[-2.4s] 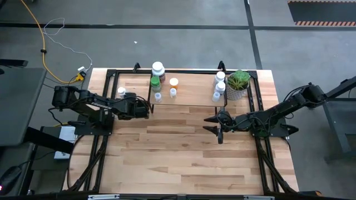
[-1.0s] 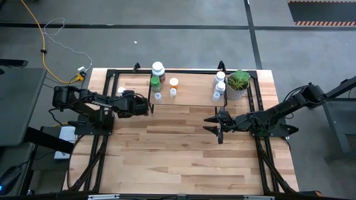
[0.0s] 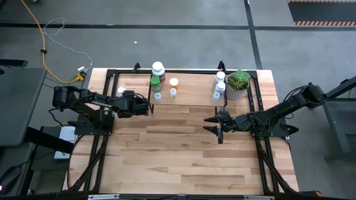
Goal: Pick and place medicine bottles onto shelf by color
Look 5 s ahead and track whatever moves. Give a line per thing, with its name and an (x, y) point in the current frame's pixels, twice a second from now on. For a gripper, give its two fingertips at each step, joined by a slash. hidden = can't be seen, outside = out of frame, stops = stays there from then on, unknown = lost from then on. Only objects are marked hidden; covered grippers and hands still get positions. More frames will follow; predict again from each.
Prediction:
small red-labelled bottle: hidden hidden hidden hidden hidden hidden hidden hidden (139, 103) (150, 108) (164, 107)
robot's left gripper: (129, 96)/(136, 97) (129, 96)/(136, 96) (130, 96)/(134, 96) (130, 96)/(134, 96) (130, 96)/(134, 96) (130, 96)/(134, 96) (132, 95)/(136, 95) (130, 96)/(134, 96) (137, 98)/(141, 101) (149, 105)/(151, 109) (167, 101)/(170, 105)

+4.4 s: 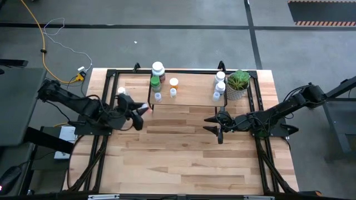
small red-labelled bottle: (147, 108) (164, 107) hidden hidden hidden hidden hidden (165, 96) stops
robot's left gripper: (145, 103)/(148, 107) (165, 103)/(167, 107) (168, 94)/(171, 98) (166, 93)/(170, 96) (164, 92)/(168, 95) (163, 91)/(170, 96) (164, 90)/(171, 96) (161, 87)/(168, 94) (135, 90)/(143, 97) (119, 88)/(127, 90) (122, 87)/(130, 88)

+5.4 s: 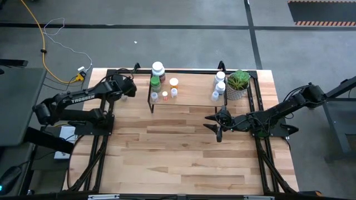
square white bottle with blue label: (122, 93) (122, 93) (122, 93) (122, 93) hidden hidden (160, 123) (177, 106) hidden hidden hidden
robot's left gripper: (116, 86)/(124, 87) (115, 88)/(123, 89) (118, 91)/(126, 92) (120, 92)/(126, 93) (121, 92)/(126, 93) (129, 111)/(133, 114) (155, 123)/(156, 129) (182, 100)/(184, 106) (188, 94)/(189, 101) (188, 89)/(189, 96) (187, 86)/(189, 94)

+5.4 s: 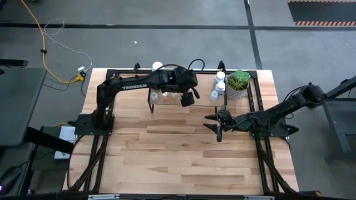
robot's left gripper: (188, 82)/(191, 92) (187, 82)/(192, 93) (171, 97)/(175, 108) (146, 104)/(147, 116) (146, 100)/(146, 105) (142, 103)/(142, 103) (138, 106)/(138, 106) (139, 109)/(139, 109) (140, 113)/(140, 113) stops
robot's right gripper: (203, 124)/(204, 118) (203, 124)/(204, 118) (203, 126)/(204, 120) (203, 125)/(204, 119) (203, 124)/(204, 118) (203, 124)/(204, 118) (203, 124)/(204, 118) (203, 124)/(204, 118) (203, 124)/(204, 118) (204, 123)/(205, 117) (214, 115)/(215, 111)

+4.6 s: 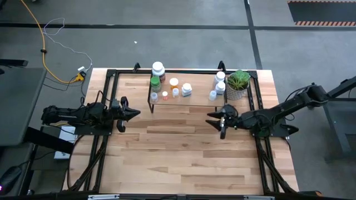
robot's right gripper: (205, 121)/(206, 116) (215, 113)/(216, 111) (218, 107)/(218, 107) (222, 112)/(222, 112) (223, 112)/(223, 112) (222, 117)/(222, 117) stops

